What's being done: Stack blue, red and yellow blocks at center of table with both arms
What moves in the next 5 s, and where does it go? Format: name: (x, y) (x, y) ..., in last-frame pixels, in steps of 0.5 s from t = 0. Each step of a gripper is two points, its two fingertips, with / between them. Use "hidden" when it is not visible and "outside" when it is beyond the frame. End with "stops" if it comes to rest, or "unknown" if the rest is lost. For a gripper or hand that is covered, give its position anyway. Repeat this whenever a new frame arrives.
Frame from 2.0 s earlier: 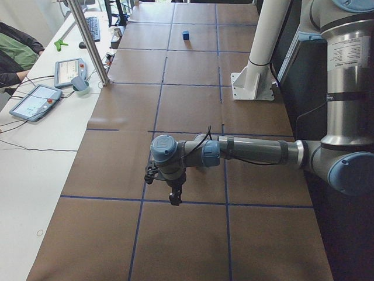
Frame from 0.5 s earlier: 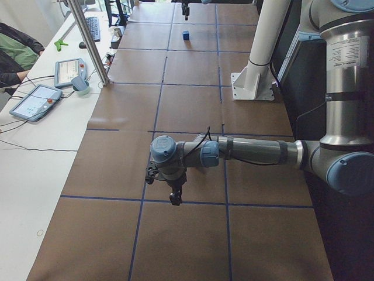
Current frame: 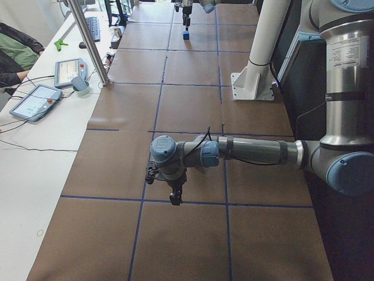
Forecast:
blue block: (186, 35) (185, 35) (185, 36) (183, 40) (181, 56) (179, 72) (180, 76) (182, 80) stops
robot's right gripper: (187, 32)/(185, 27) (189, 38)/(187, 32) (189, 40)/(186, 35) (185, 40)/(184, 37) (181, 54)/(180, 51) (180, 76)/(181, 72) (184, 87)/(185, 82) (185, 87)/(186, 82) (184, 86)/(185, 79) (173, 72)/(174, 64) (164, 41)/(163, 34)

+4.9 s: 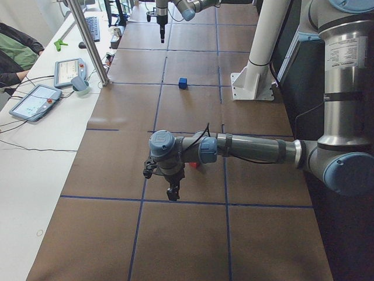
red block: (195, 160) (195, 160) (195, 160) (195, 160) (195, 160) (195, 160) (195, 160) (196, 159) (196, 157) (195, 142) (193, 116)
robot's left gripper: (178, 198)/(183, 178) (177, 193)/(182, 174) (158, 175)/(166, 158) (157, 164)/(167, 149) (171, 158)/(179, 144) (179, 160)/(187, 147) (187, 161)/(195, 149) (192, 163)/(200, 151) (194, 162)/(199, 155) (191, 148)/(195, 140) (182, 119)/(185, 112)
robot's right gripper: (164, 47)/(164, 41) (171, 20)/(169, 14) (186, 4)/outside (191, 4)/outside stops

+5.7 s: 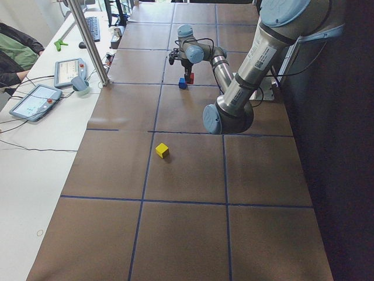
robot's left gripper: (188, 84)/(189, 78) (186, 79)/(187, 73) (185, 79)/(186, 74) (184, 80)/(185, 75) (183, 82)/(184, 76) (183, 82)/(184, 77) (182, 81)/(184, 76) (177, 79)/(180, 69) (169, 87)/(173, 77) (156, 123)/(166, 112) (154, 149)/(166, 138)

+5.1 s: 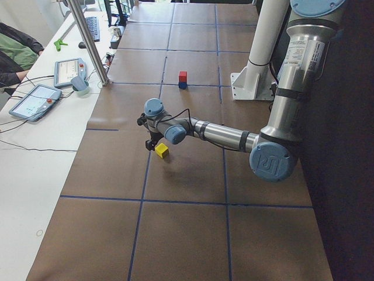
yellow block: (162, 150) (162, 150) (162, 150) (163, 149) (165, 138) (171, 110) (177, 81) (182, 69) stops
robot's left gripper: (154, 151)/(166, 140) (154, 154)/(165, 143) (159, 155)/(169, 143) (164, 153)/(169, 147) (160, 138)/(165, 131) (168, 106)/(170, 99) (179, 80)/(180, 74) (185, 74)/(185, 69) stops

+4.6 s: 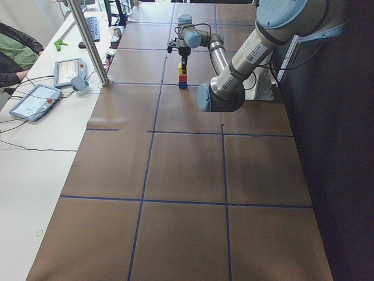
robot's left gripper: (184, 74)/(185, 69) (184, 74)/(185, 69) (184, 75)/(185, 69) (181, 73)/(182, 65) (172, 80)/(175, 71) (160, 115)/(167, 103) (163, 164)/(169, 147) (176, 188)/(181, 169) (180, 204)/(184, 184) (182, 208)/(187, 188) (182, 209)/(187, 189)

